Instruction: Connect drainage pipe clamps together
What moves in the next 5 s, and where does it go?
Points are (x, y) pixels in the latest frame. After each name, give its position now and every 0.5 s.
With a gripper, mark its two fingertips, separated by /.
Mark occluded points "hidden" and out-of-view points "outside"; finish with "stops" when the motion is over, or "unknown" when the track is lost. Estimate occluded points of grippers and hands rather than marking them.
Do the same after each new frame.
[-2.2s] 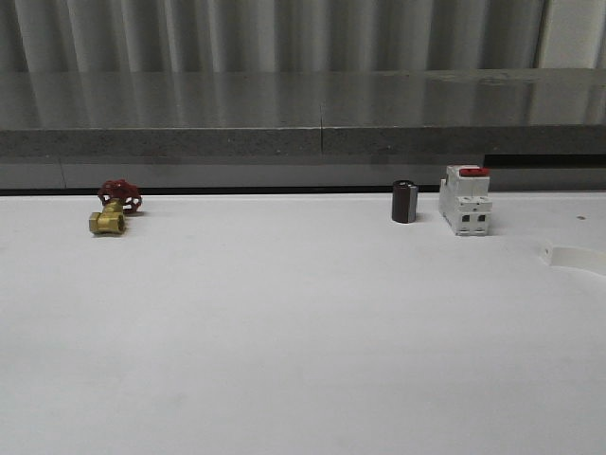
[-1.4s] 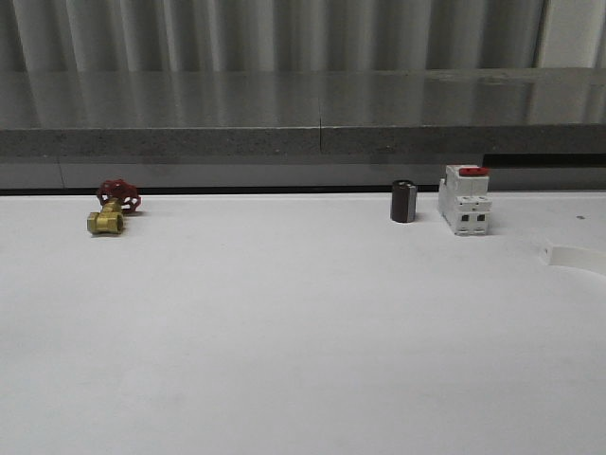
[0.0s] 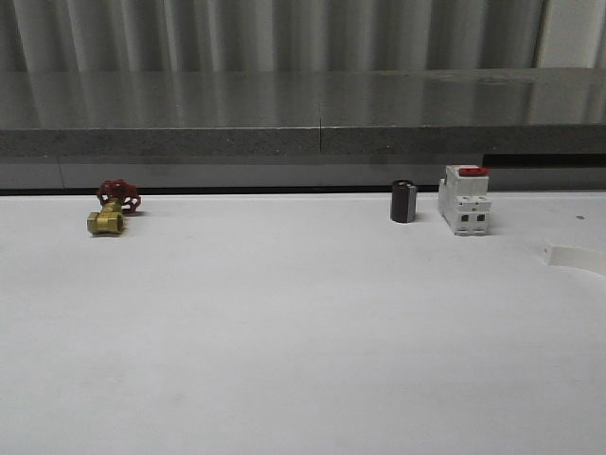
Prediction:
white half-ring pipe clamp: hidden hidden hidden hidden hidden hidden hidden hidden (180, 210) (221, 280) (237, 251)
robot's left gripper: outside outside outside outside outside outside outside outside (145, 221)/(161, 219) (181, 285)/(196, 284) (202, 259)/(217, 257)

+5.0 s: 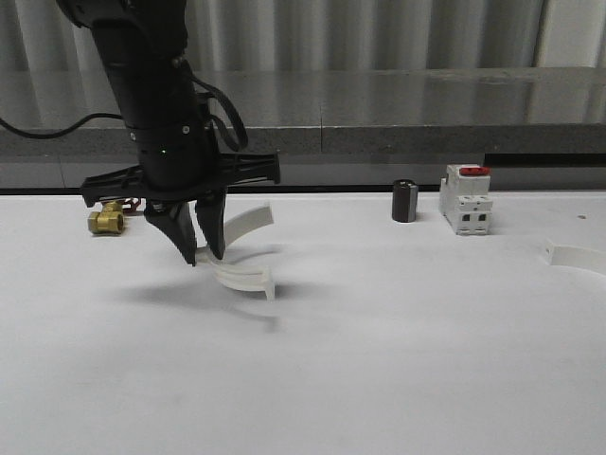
white half-ring pipe clamp: (237, 251) (243, 285) (246, 292) stops
robot's left gripper: (202, 259)/(217, 257) (211, 288)/(226, 287) (187, 291)/(244, 289) (192, 183)/(263, 181) outside/(46, 42) outside outside stops

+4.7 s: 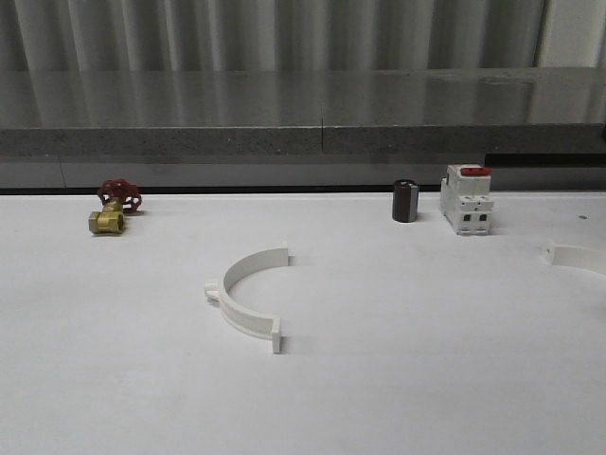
white half-ring pipe clamp: (585, 264) (585, 264) (582, 265) (578, 267) (508, 256) (387, 260) (341, 278) (325, 289) (316, 292) stops
robot's right gripper: outside outside outside outside (539, 262)/(562, 266) (397, 250)/(420, 252) (356, 279)/(378, 281) (345, 292)/(366, 294) (335, 290)/(361, 293) (316, 284)/(368, 291) (369, 123)/(421, 128)

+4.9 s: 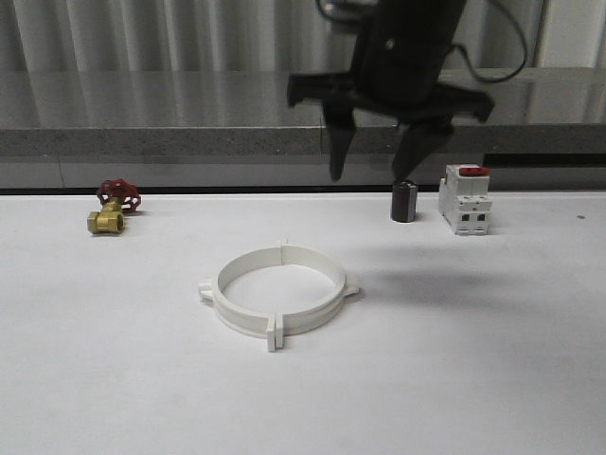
robot's right gripper: (343, 170)/(395, 175) outside outside stops

